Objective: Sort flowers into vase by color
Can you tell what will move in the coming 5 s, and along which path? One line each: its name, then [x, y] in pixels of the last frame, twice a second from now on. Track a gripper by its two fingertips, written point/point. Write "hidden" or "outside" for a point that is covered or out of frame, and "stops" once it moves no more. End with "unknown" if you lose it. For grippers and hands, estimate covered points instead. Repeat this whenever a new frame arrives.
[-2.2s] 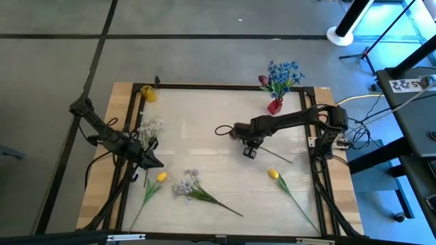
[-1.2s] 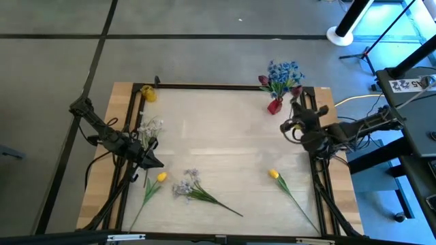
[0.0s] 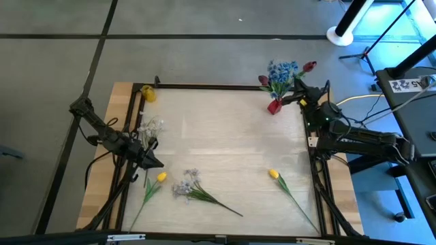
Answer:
dark red tulip: [296, 81] [291, 86] [285, 90] [284, 92] stops
white flower bunch: [149, 145] [149, 145] [149, 145] [149, 145] [149, 145] [149, 145] [149, 145] [149, 145] [149, 145] [149, 145] [143, 125]
robot's left gripper: [163, 166]/[163, 166] [163, 166]/[163, 166] [163, 166]/[163, 166] [163, 166]/[163, 166] [162, 166]/[162, 166] [152, 165]/[152, 165] [196, 142]/[196, 142] [161, 131]/[161, 131] [153, 139]/[155, 139] [148, 142]/[154, 143] [161, 123]/[161, 123]
robot's right gripper: [296, 77]/[296, 77] [288, 86]/[288, 86] [281, 90]/[283, 89] [280, 93]/[289, 89] [273, 113]/[280, 106] [274, 121]/[279, 113] [270, 126]/[275, 117] [263, 130]/[268, 121] [252, 142]/[256, 132] [249, 146]/[252, 135] [249, 146]/[252, 136]

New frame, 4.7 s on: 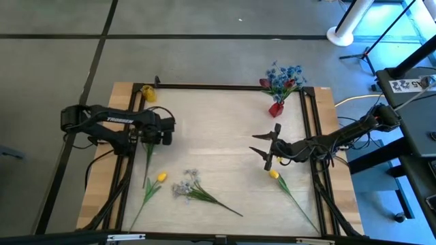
white flower bunch: [149, 146] [140, 112] [132, 78] [125, 62] [130, 58] [140, 62] [144, 67] [146, 72] [148, 76] [151, 79] [153, 82]
robot's left gripper: [151, 143]/[154, 143] [163, 99]/[164, 99] [139, 68]/[139, 68] [124, 59]/[124, 59] [131, 58]/[131, 58] [140, 62]/[143, 61] [144, 72]/[150, 73] [150, 84]/[156, 87] [147, 79]/[152, 81] [155, 81]/[160, 84] [163, 140]/[167, 145]
robot's right gripper: [249, 147]/[252, 136] [250, 149]/[252, 139] [247, 179]/[247, 167] [236, 195]/[236, 183] [235, 203]/[234, 190] [237, 206]/[235, 193] [237, 206]/[235, 193] [236, 202]/[235, 190] stops

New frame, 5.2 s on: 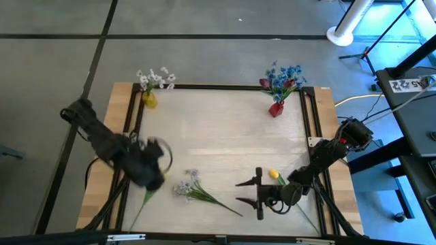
yellow tulip: [149, 197] [149, 197] [149, 197] [149, 195] [149, 179] [151, 139] [153, 99] [145, 89] [137, 80] [133, 75] [131, 73]
robot's left gripper: [158, 167]/[160, 172] [142, 188]/[145, 192] [154, 184]/[158, 188] [156, 182]/[158, 185] [178, 173]/[178, 173] [183, 111]/[183, 111] [157, 77]/[157, 77] [126, 61]/[126, 60] [125, 61]/[126, 61] [121, 60]/[122, 60] [116, 57]/[117, 57]
robot's right gripper: [235, 197]/[235, 185] [227, 185]/[228, 174] [227, 186]/[227, 174] [227, 186]/[227, 174] [227, 184]/[228, 173] [230, 187]/[230, 176] [243, 192]/[246, 180] [248, 190]/[251, 179] stops

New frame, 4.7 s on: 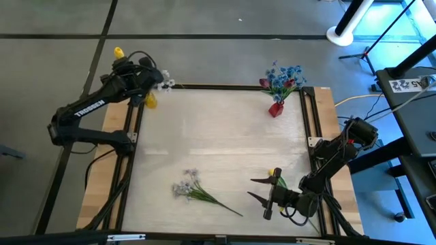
yellow tulip: [132, 74] [131, 73] [135, 76] [132, 78] [129, 81] [127, 83] stops
pale lavender flower bunch: [200, 193] [200, 193] [200, 193] [200, 193] [200, 193] [200, 193] [200, 193] [200, 193] [200, 193] [200, 193] [200, 181]
robot's left gripper: [119, 58]/[120, 58] [117, 57]/[117, 57] [124, 63]/[125, 63] [135, 71]/[138, 71] [132, 69]/[138, 69] [136, 80]/[142, 81] [143, 74]/[149, 75] [175, 112]/[178, 116] [195, 180]/[194, 186] [200, 192]/[200, 198] [196, 177]/[196, 177]

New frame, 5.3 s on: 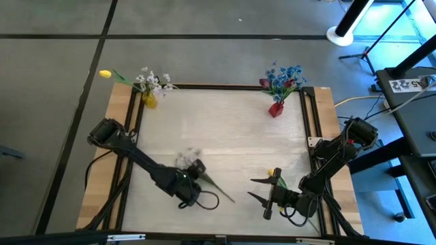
pale lavender flower bunch: [200, 173] [201, 171] [201, 172] [201, 172] [200, 170] [199, 160] [197, 148] [191, 154] [184, 160] [184, 163] [182, 147]
robot's left gripper: [199, 173]/[199, 173] [200, 170]/[198, 173] [191, 172]/[197, 176] [196, 174]/[202, 174] [196, 173]/[201, 172] [193, 152]/[199, 151] [191, 145]/[197, 144] [181, 149]/[186, 153] [181, 156]/[184, 162] [184, 160]/[186, 164] [189, 147]/[190, 147]

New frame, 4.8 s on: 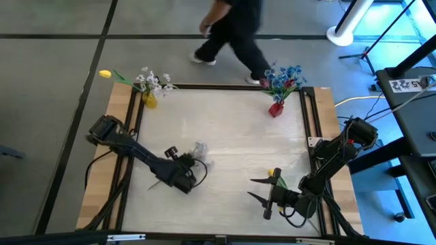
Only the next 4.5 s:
pale lavender flower bunch: [187, 163] [180, 132] [195, 144] [218, 166] [228, 175] [230, 177] [230, 183] [230, 183] [230, 182] [226, 176]
robot's left gripper: [188, 162]/[188, 162] [174, 124]/[174, 124] [196, 150]/[196, 151] [221, 177]/[221, 177] [223, 175]/[223, 176] [225, 178]/[224, 182] [219, 185]/[218, 193] [223, 188]/[221, 198] [228, 183]/[227, 192] [229, 182]/[228, 183]
robot's right gripper: [248, 192]/[251, 180] [248, 192]/[251, 180] [226, 188]/[227, 177] [217, 189]/[219, 179] [214, 187]/[215, 178] [213, 186]/[213, 185] [217, 192]/[217, 191] [217, 189]/[217, 188] stops

